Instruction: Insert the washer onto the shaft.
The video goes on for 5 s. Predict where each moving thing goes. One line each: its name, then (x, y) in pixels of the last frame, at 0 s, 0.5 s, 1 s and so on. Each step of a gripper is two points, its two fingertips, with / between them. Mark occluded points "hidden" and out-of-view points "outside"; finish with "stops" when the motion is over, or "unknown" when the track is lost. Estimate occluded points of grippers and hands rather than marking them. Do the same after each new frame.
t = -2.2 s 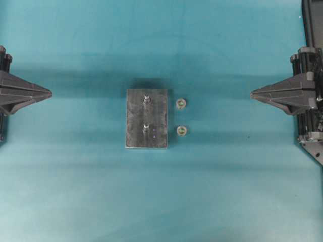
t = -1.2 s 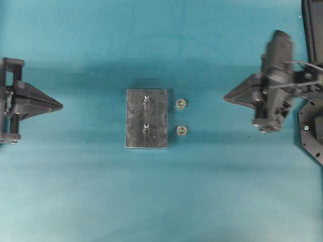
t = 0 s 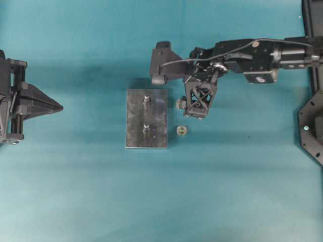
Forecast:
metal ring washer: (181, 103) (181, 103) (181, 103) (181, 103) (170, 99) (152, 99) hidden hidden hidden hidden hidden
robot's left gripper: (60, 102)/(60, 103) (60, 102)/(60, 103) (60, 102)/(60, 104) (60, 102)/(60, 104) (64, 103)/(64, 104) (65, 104)/(65, 106) (65, 104)/(65, 106) (67, 105)/(67, 106) (67, 105)/(67, 106) (67, 106)/(67, 108) (67, 110)/(67, 112)
robot's right gripper: (185, 108)/(187, 83) (183, 113)/(183, 89) (181, 113)/(182, 94) (182, 108)/(182, 98) (171, 101)/(171, 91) (151, 94)/(151, 83) (147, 97)/(146, 86) (148, 99)/(147, 88) (148, 109)/(147, 80) (147, 116)/(147, 94) (144, 97)/(145, 76)

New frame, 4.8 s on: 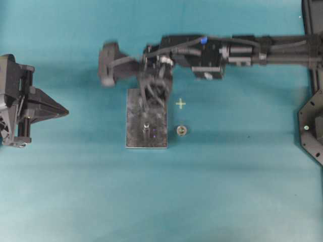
metal ring washer: (182, 131) (182, 131) (182, 131) (182, 131) (182, 131) (182, 131) (170, 126) (160, 123) (152, 124) (146, 125) (146, 127)
robot's right gripper: (146, 104)/(146, 82) (150, 108)/(150, 85) (174, 123)/(174, 101) (182, 140)/(182, 118) (181, 141)/(182, 121) (183, 139)/(183, 129) (183, 135)/(183, 125) (155, 123)/(156, 112) (149, 125)/(148, 114) (148, 128)/(148, 116) (149, 130)/(148, 118)

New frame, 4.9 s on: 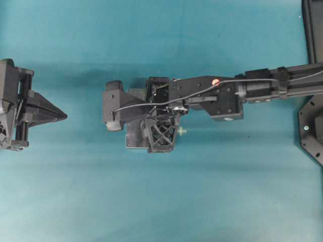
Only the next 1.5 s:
robot's right gripper: (148, 129)/(148, 118) (148, 138)/(147, 112) stops

